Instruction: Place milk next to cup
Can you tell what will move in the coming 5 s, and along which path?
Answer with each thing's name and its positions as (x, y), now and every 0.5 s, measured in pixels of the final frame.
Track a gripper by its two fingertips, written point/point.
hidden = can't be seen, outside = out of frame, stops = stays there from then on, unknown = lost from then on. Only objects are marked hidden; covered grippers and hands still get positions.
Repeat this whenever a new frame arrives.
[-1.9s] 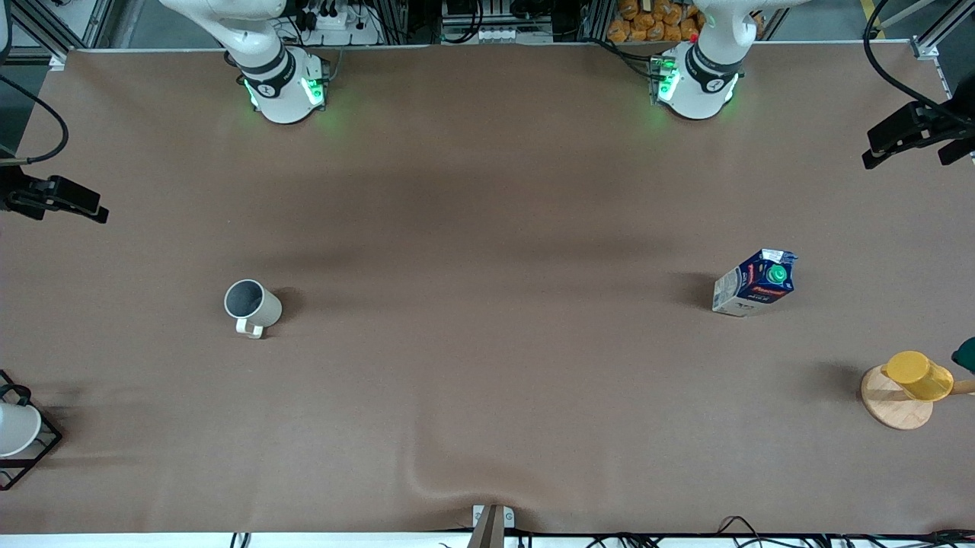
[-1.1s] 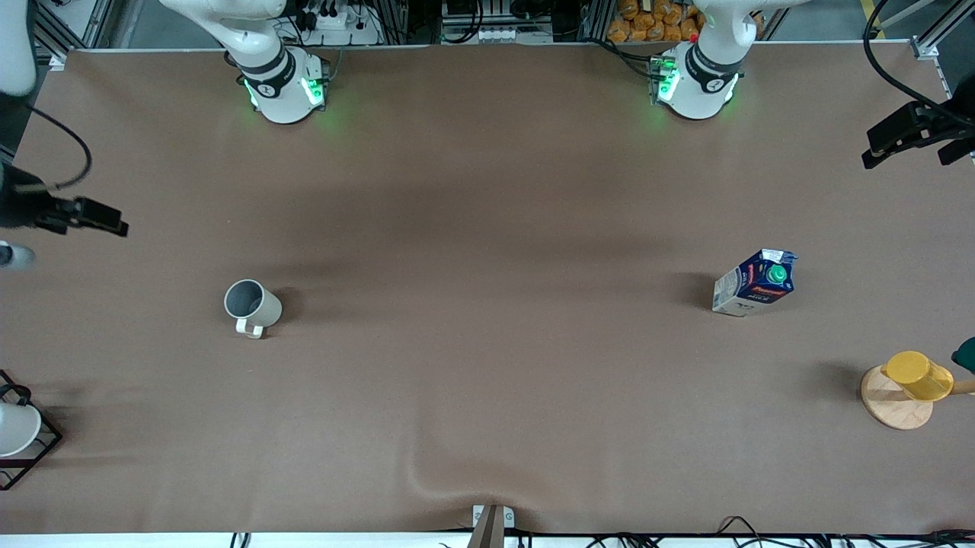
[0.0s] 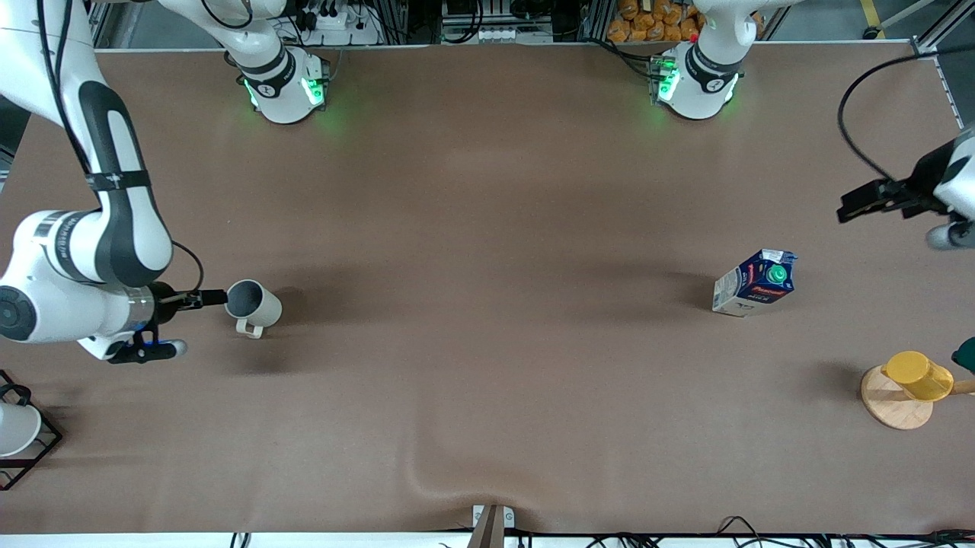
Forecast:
white-grey cup with handle: (251, 306) (251, 306) (254, 304) (270, 306) (323, 311) (393, 308) (411, 307) (428, 305) stops
blue and white milk carton: (754, 283) (754, 283) (754, 283) (754, 283) (754, 283) (759, 280) (772, 272) (785, 264) (778, 256) (734, 244) (645, 226)
robot's left gripper: (842, 218)/(901, 213) (800, 256)/(852, 252) (771, 278)/(819, 279) (752, 277)/(799, 279) (744, 277)/(788, 279) (760, 278)/(781, 279) (797, 260)/(819, 260) (798, 260)/(821, 260) (792, 252)/(815, 251) (738, 238)/(762, 236) (648, 214)/(671, 211)
robot's right gripper: (183, 302)/(224, 297) (208, 306)/(246, 298) (229, 300)/(248, 296) (242, 302)/(244, 302) (294, 313)/(296, 312) (393, 312)/(395, 311) (420, 302)/(423, 301) (420, 300)/(422, 299) (404, 304)/(430, 301) (316, 324)/(362, 317) (207, 331)/(255, 323)

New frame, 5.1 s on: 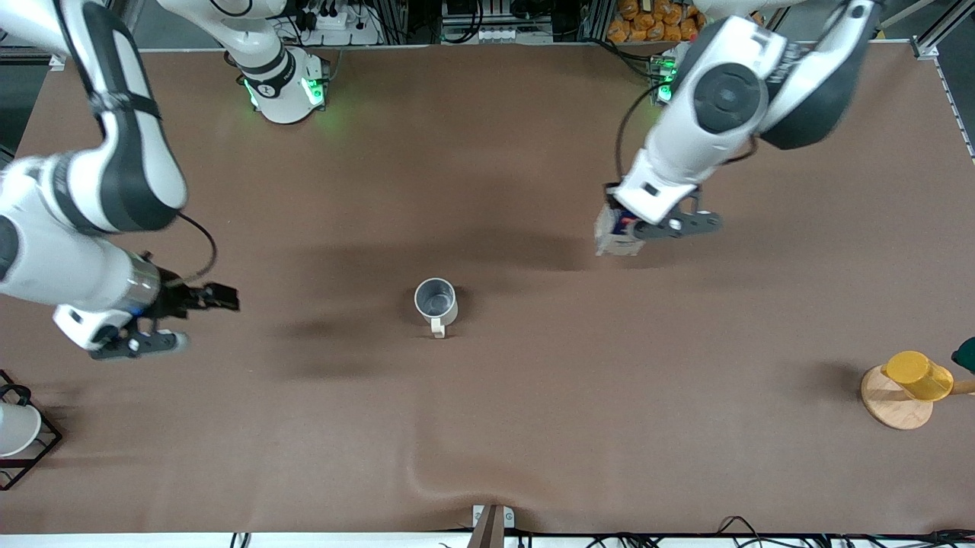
blue and white milk carton: (625, 222) (513, 198) (457, 213) (449, 222) (448, 227) stops
robot's left gripper: (624, 209)/(648, 207) (498, 178)/(520, 175) (441, 202)/(462, 200) (435, 208)/(455, 207) (438, 219)/(457, 217) (429, 221)/(469, 218) (424, 223)/(466, 219) (415, 218)/(462, 213) (494, 217)/(544, 201) (594, 222)/(644, 195) (677, 202)/(735, 184)
robot's right gripper: (190, 316)/(238, 308) (108, 261)/(161, 252) (62, 222)/(117, 217) (57, 212)/(111, 212) (44, 209)/(99, 211) (56, 211)/(111, 211) (74, 216)/(130, 212) (73, 220)/(129, 216) (74, 220)/(131, 215) (71, 220)/(129, 216) (63, 222)/(120, 218)

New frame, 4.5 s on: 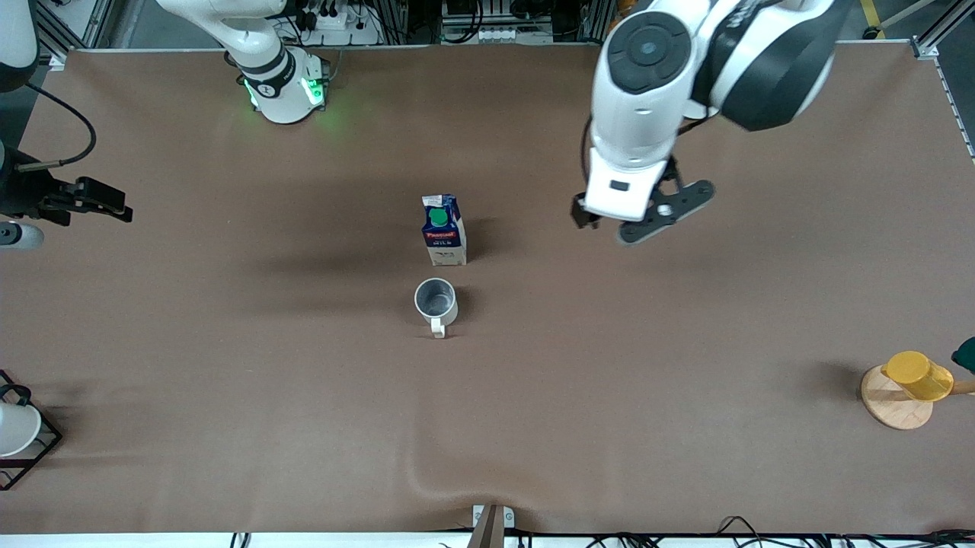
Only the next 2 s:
robot's left gripper: (592, 222)/(641, 195) (674, 203)/(731, 184) (780, 177)/(846, 172) (846, 147)/(919, 143) (844, 148)/(914, 146)

